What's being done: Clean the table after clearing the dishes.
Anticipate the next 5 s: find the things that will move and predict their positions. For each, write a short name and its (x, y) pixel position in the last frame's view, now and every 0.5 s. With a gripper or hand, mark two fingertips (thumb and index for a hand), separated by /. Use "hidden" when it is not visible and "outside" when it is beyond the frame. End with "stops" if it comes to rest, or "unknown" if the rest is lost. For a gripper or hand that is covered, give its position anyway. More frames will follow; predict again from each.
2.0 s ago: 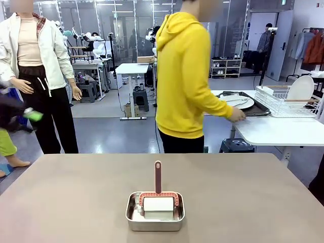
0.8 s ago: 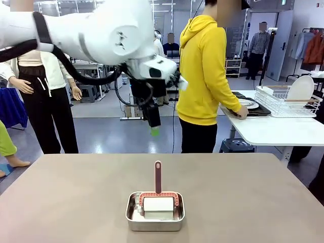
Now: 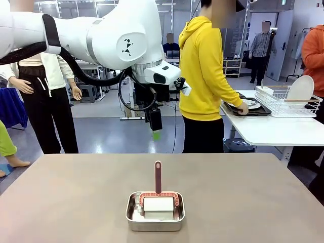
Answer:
pink lint roller: (158, 194) (158, 194) (158, 194) (158, 194) (158, 194) (158, 194) (158, 195) (158, 195) (155, 178) (145, 158) (114, 154)
dark dishcloth: (232, 95) (230, 94) (235, 86) (239, 77) (244, 73) (245, 79) (244, 74) (239, 79) hidden hidden (223, 86)
metal knife: (248, 105) (247, 105) (247, 92) (247, 80) (246, 73) hidden hidden hidden hidden (263, 84) (266, 88)
hand on the right: (246, 109)/(240, 114) (248, 103)/(245, 105) (248, 92)/(247, 95) (249, 81)/(250, 84) (246, 76)/(247, 79) (240, 79)/(241, 83) (240, 76)/(241, 80) (243, 86)/(241, 90) (256, 80)/(253, 85) (269, 73)/(266, 77) (266, 79)/(263, 84)
robot's left gripper: (156, 137)/(151, 122) (162, 154)/(160, 139) (161, 166)/(160, 152) (158, 171)/(159, 158) (160, 177)/(162, 165) (157, 186)/(159, 173) (159, 183)/(159, 182) (160, 183)/(160, 182) (159, 181)/(159, 179) (149, 144)/(146, 142) (110, 142)/(105, 143)

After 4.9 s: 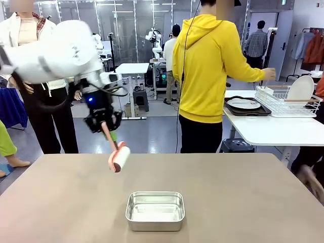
pink lint roller: (116, 150) (109, 167) (107, 167) (111, 171) (115, 179) (116, 182) (109, 182) (89, 182) (64, 182) (49, 179) (38, 174)
dark dishcloth: (223, 86) hidden hidden hidden (245, 78) (244, 79) (241, 79) hidden (226, 87) hidden hidden
metal fork: (244, 103) (244, 103) (244, 103) (243, 95) hidden hidden hidden (253, 73) (265, 78) (268, 83) (268, 87)
hand on the right: (271, 74)/(268, 79) (245, 97)/(243, 101) (246, 103)/(243, 106) (249, 93)/(246, 97) (243, 83)/(243, 87) (241, 76)/(243, 79) (240, 77)/(242, 81) (251, 76)/(254, 79) (268, 73)/(268, 77) (265, 82)/(264, 87) (258, 94)/(256, 98)
robot's left gripper: (117, 139)/(112, 139) (104, 161)/(99, 162) (103, 156)/(98, 158) (106, 161)/(101, 164) (109, 170)/(105, 172) (110, 174)/(106, 177) (104, 174)/(100, 177) (83, 175)/(79, 177) (56, 175)/(51, 177) (33, 174)/(27, 176) (20, 167)/(14, 169)

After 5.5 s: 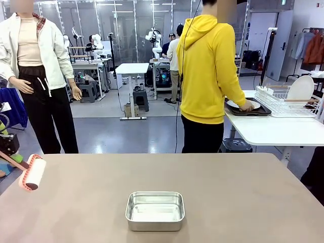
pink lint roller: (26, 170) (26, 169) (28, 167) (51, 146) (93, 136) (142, 162) (156, 179) (155, 179) (153, 192) (154, 194) (155, 195)
white plate: (244, 104) (241, 100) (245, 90) (243, 85) (243, 83) (252, 82) (287, 73) (293, 89) (293, 92) stops
dark dishcloth: hidden (239, 88) (241, 85) (242, 82) (242, 81) (241, 82) (233, 90) hidden hidden (235, 89) (233, 93)
hand on the right: (250, 105)/(247, 110) (245, 99)/(241, 103) (247, 89)/(245, 94) (245, 83)/(244, 88) (246, 81)/(245, 86) (256, 80)/(255, 85) (289, 69)/(290, 75) (298, 79)/(300, 86) (292, 88)/(295, 94) (233, 115)/(232, 119) (217, 123)/(215, 126)
hand on the left: outside outside outside outside (240, 77)/(245, 79) outside outside outside outside (231, 84)/(232, 88) (227, 89)/(228, 92)
robot's left gripper: (17, 161)/(11, 163) (18, 161)/(12, 162) (18, 161)/(12, 162) (46, 136)/(42, 135) (85, 113)/(82, 109) (143, 146)/(143, 140) (155, 169)/(155, 163) (155, 168)/(155, 162) (154, 183)/(154, 178) (155, 185)/(155, 181) (156, 185)/(157, 181)

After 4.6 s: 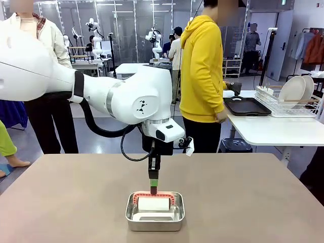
dark dishcloth: (235, 89) (232, 94) stops
hand on the right: (221, 120)/(219, 124) (217, 123)/(214, 127) (216, 123)/(214, 127) (210, 126)/(208, 130) (188, 129)/(186, 134) (143, 138)/(142, 144) (128, 138)/(127, 144) (138, 140)/(137, 145) (135, 144)/(134, 149) (130, 147)/(129, 152) (122, 148)/(121, 153)
hand on the left: (231, 84)/(232, 88) (225, 91)/(227, 94) outside outside outside (190, 129)/(191, 134) (189, 137)/(189, 142) (191, 143)/(191, 149) (193, 147)/(194, 152) (187, 149)/(188, 154) (180, 149)/(182, 154)
robot's left gripper: (155, 185)/(156, 181) (156, 185)/(157, 182) (155, 187)/(157, 178) (154, 180)/(157, 168) (154, 171)/(157, 158) (155, 172)/(157, 159) (155, 172)/(157, 159) (157, 169)/(158, 157) (136, 139)/(134, 137) (65, 134)/(73, 139) (6, 146)/(17, 155)

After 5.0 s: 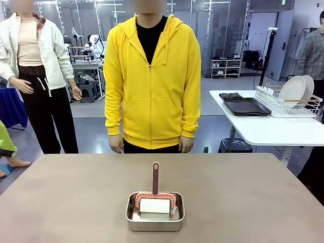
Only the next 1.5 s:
hand on the right: (122, 148)/(121, 153) (97, 114)/(97, 123) (76, 34)/(71, 28) outside
hand on the left: (180, 149)/(182, 154) (197, 116)/(199, 125) (206, 32)/(210, 25) outside
robot's left gripper: (6, 146)/(17, 155) outside stops

